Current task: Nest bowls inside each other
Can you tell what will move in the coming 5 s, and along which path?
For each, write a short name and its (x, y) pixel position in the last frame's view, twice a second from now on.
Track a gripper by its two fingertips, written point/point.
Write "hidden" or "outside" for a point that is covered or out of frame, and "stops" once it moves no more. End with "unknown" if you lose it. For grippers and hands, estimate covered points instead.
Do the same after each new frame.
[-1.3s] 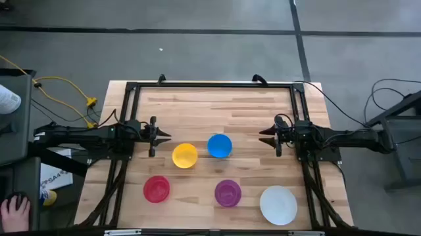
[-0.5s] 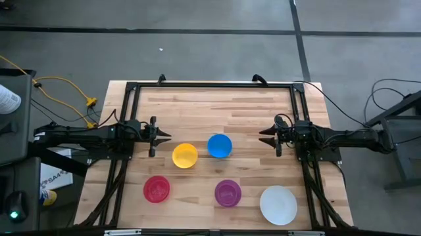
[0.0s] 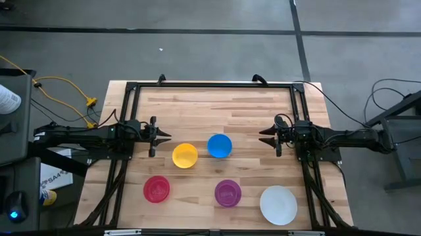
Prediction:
robot's left gripper: (171, 136)/(171, 139) (171, 136)/(171, 139) (171, 136)/(171, 139) (173, 133)/(173, 136) (181, 133)/(181, 136) (190, 133)/(190, 135) (186, 136)/(187, 138) (188, 141)/(189, 144) (183, 140)/(184, 143) stops

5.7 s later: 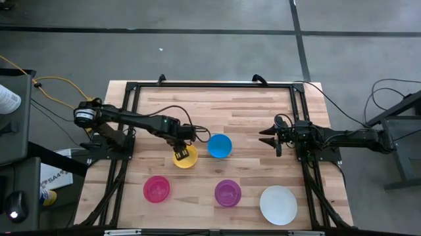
yellow bowl: (185, 155) (185, 155) (185, 155) (185, 155) (185, 156) (185, 156) (186, 157) (189, 157) (195, 155) (210, 151) (214, 150)
robot's left gripper: (180, 141)/(182, 146) (181, 142)/(183, 147) (181, 142)/(183, 147) (181, 142)/(183, 148) (181, 143)/(183, 147) (182, 145)/(182, 145) (182, 145)/(183, 145) (188, 144)/(188, 144) (193, 144)/(193, 144) (207, 140)/(207, 140) (210, 137)/(210, 137)

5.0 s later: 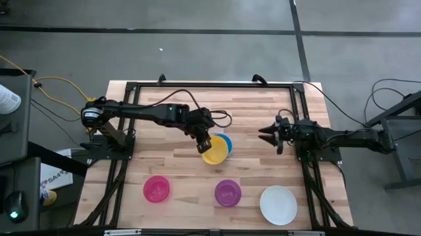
robot's right gripper: (258, 136)/(258, 131) (258, 137)/(257, 132) (247, 141)/(246, 135) (245, 152)/(243, 145) (237, 158)/(234, 151) (234, 157)/(231, 150) (232, 157)/(228, 150) (229, 160)/(226, 154) (227, 161)/(223, 154) stops

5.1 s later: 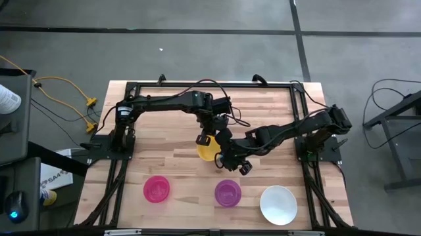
yellow bowl: (210, 148) (208, 150) (207, 152) (202, 153) (202, 154) (201, 154) (203, 151) (207, 142) (212, 137) (216, 131) (218, 127)
robot's left gripper: (215, 137)/(215, 137) (214, 138)/(214, 138) (211, 141)/(211, 141) (207, 141)/(207, 141) (209, 143)/(209, 143) (207, 143)/(207, 143) (205, 139)/(205, 139) (204, 129)/(204, 129) (205, 125)/(205, 125) (211, 119)/(211, 119) (210, 117)/(210, 117)
robot's right gripper: (224, 159)/(220, 153) (223, 160)/(219, 154) (222, 164)/(217, 158) (217, 164)/(213, 158) (219, 165)/(214, 160) (220, 167)/(215, 161) (223, 165)/(219, 158) (226, 149)/(225, 142) (226, 142)/(227, 135) (224, 135)/(227, 130) (225, 128)/(229, 124)

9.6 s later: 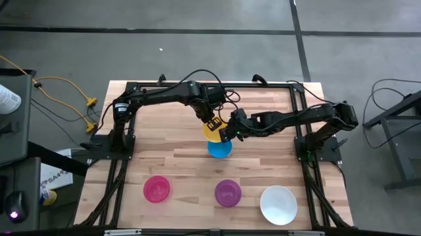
yellow bowl: (215, 130) (215, 130) (215, 131) (215, 132) (215, 133) (214, 133) (213, 134) (213, 136) (213, 138) stops
robot's left gripper: (209, 120)/(209, 120) (208, 119)/(208, 119) (208, 119)/(209, 120) (210, 121)/(211, 121) (212, 120)/(212, 121) (212, 120)/(212, 121) (212, 121)/(212, 121) (215, 120)/(215, 124) (215, 120)/(216, 126) (219, 121)/(219, 126) (222, 120)/(221, 126)

